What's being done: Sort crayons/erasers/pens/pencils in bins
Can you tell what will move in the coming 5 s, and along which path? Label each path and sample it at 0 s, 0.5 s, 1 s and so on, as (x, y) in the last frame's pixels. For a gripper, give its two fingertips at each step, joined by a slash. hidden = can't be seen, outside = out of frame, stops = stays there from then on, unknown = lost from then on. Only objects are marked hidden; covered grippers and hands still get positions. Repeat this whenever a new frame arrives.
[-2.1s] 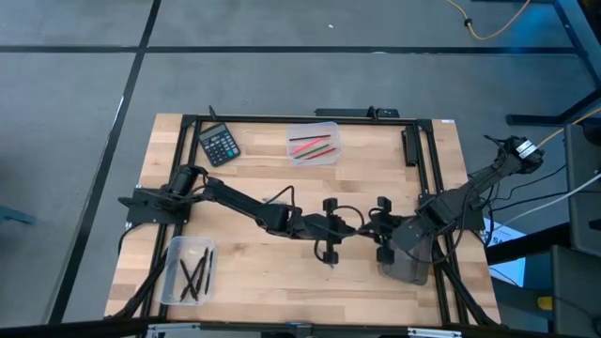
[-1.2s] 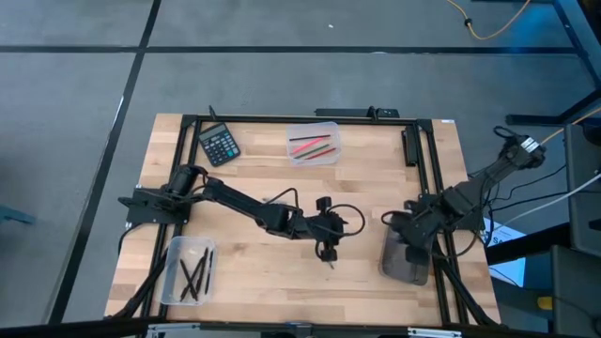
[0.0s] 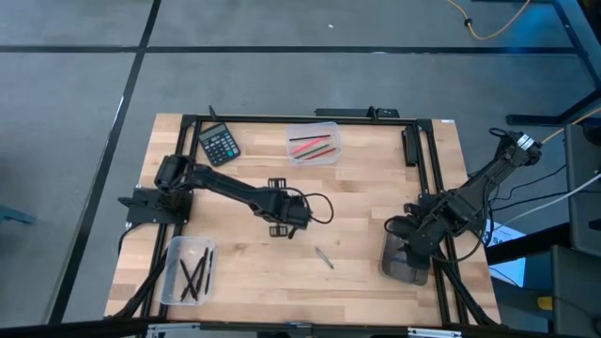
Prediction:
white and gray pen: hidden hidden hidden hidden (328, 205) (346, 220) (347, 221) (348, 222) (348, 223) (346, 225) (359, 236)
robot's left gripper: (283, 199)/(284, 207) (277, 198)/(277, 205) (276, 202)/(276, 205) (289, 199)/(289, 201) (330, 207)/(330, 209) (346, 221)/(346, 222) (348, 223)/(348, 224) (348, 225)/(348, 226) (348, 224)/(348, 225) (345, 223)/(345, 230) (345, 221)/(345, 229)
robot's right gripper: (398, 250)/(397, 237) (397, 249)/(396, 236) (395, 246)/(393, 233) (368, 226)/(370, 212) (353, 224)/(355, 211) (355, 230)/(354, 215) (352, 232)/(351, 220) (350, 228)/(349, 219) (345, 224)/(345, 220) (347, 224)/(346, 221) (356, 231)/(355, 228)

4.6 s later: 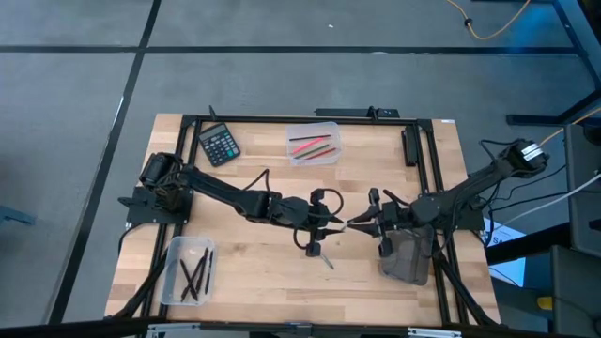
gray pen: (324, 257) (324, 257) (324, 257) (324, 257) hidden (324, 257) (330, 254) (337, 250) (344, 246) (347, 239) (358, 212)
white and gray pen: (346, 225) (362, 238) (389, 241) (394, 250) stops
robot's left gripper: (344, 223)/(343, 231) (344, 225)/(344, 234) (349, 256)/(346, 264) (349, 259)/(348, 267) (331, 268)/(330, 275) (319, 257)/(317, 264) (327, 251)/(325, 258) (341, 236)/(339, 243) (339, 240)/(338, 246) (342, 238)/(341, 239) (352, 213)/(352, 214)
robot's right gripper: (348, 226)/(348, 223) (361, 238)/(360, 234) (387, 244)/(387, 241) (411, 256)/(410, 253) (410, 255)/(410, 251) (407, 252)/(407, 244) (405, 249)/(404, 241) (405, 249)/(404, 241) (404, 248)/(403, 240) (397, 242)/(396, 234) (384, 215)/(385, 205)

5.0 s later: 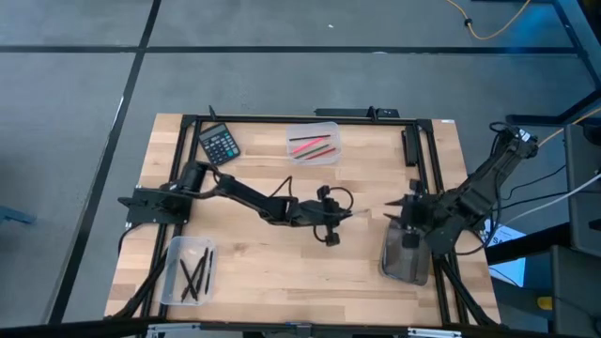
gray pen: (358, 212) (367, 213) (368, 219) (369, 226) (370, 232) (370, 233) (368, 230) (374, 237) (387, 239) (397, 242) (401, 251)
robot's left gripper: (352, 213)/(352, 214) (359, 215)/(359, 216) (363, 220)/(363, 222) (363, 225)/(363, 226) (363, 232)/(363, 233) (363, 232)/(363, 234) (363, 228)/(363, 231) (357, 224)/(357, 231) (355, 225)/(355, 233) stops
robot's right gripper: (384, 215)/(385, 205) (384, 209)/(386, 200) (380, 218)/(381, 206) (374, 226)/(379, 208) (379, 241)/(379, 221) (376, 239)/(375, 230) (373, 234)/(373, 231) (375, 244)/(374, 240) (385, 240)/(385, 237) (397, 242)/(397, 239) (404, 254)/(404, 246)

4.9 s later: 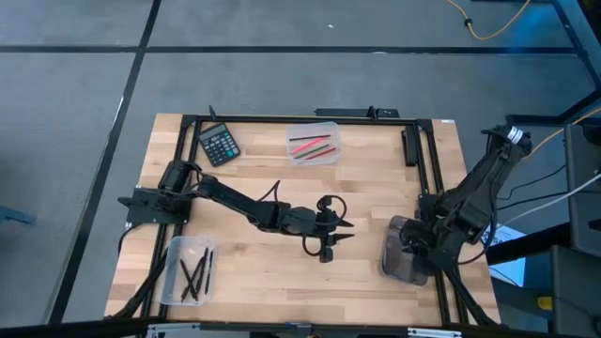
robot's left gripper: (355, 227)/(355, 234) (341, 246)/(340, 254) (313, 292)/(311, 300) (312, 295)/(312, 303) (289, 312)/(288, 321) (289, 307)/(290, 316) (284, 321)/(284, 326) (282, 320)/(282, 323) (268, 332)/(268, 332) (268, 331)/(268, 332) (285, 288)/(285, 288)
robot's right gripper: (403, 252)/(403, 246) (401, 245)/(400, 234) (389, 255)/(387, 243) (383, 258)/(379, 246) (360, 284)/(355, 275) (332, 286)/(332, 285) (319, 316)/(319, 316) (309, 320)/(309, 320) (302, 323)/(302, 323) (293, 315)/(293, 315) (298, 303)/(298, 302)

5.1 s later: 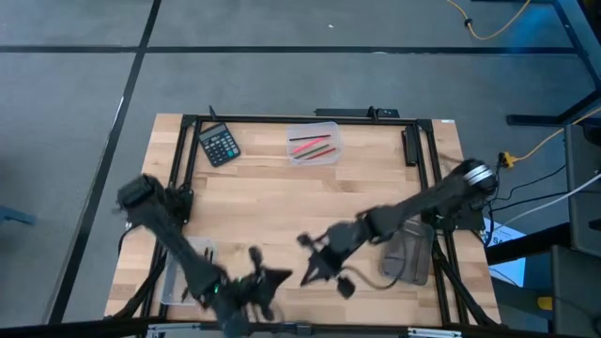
robot's left gripper: (291, 273)/(291, 273) (303, 219)/(303, 219) (260, 158)/(260, 158) (279, 201)/(279, 201) (264, 168)/(264, 168) (262, 225)/(262, 225) (256, 211)/(256, 211) (271, 204)/(271, 205) (279, 225)/(279, 225) (272, 257)/(272, 257) (285, 287)/(285, 287)
robot's right gripper: (302, 286)/(301, 286) (300, 184)/(300, 183) (325, 231)/(325, 231) (268, 188)/(268, 187) (268, 177)/(268, 176) (278, 241)/(279, 241) (290, 238)/(290, 238) (300, 228)/(300, 228) (276, 213)/(276, 213) (305, 250)/(305, 250) (314, 288)/(314, 288)

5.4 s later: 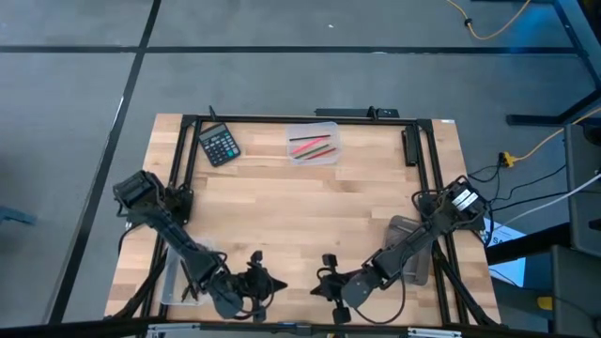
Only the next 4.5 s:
robot's left gripper: (288, 287)/(288, 287) (281, 294)/(281, 294) (277, 300)/(277, 300) (273, 312)/(272, 314) (274, 312)/(273, 318) (278, 306)/(277, 312) (283, 312)/(281, 320) (277, 320)/(275, 328) stops
robot's right gripper: (311, 293)/(311, 293) (316, 291)/(316, 291) (318, 294)/(318, 294) (311, 307)/(311, 307) (311, 315)/(311, 315) (304, 312)/(304, 312) (296, 312)/(296, 312) (306, 319)/(306, 319) (306, 326)/(306, 326) (294, 322)/(294, 322)

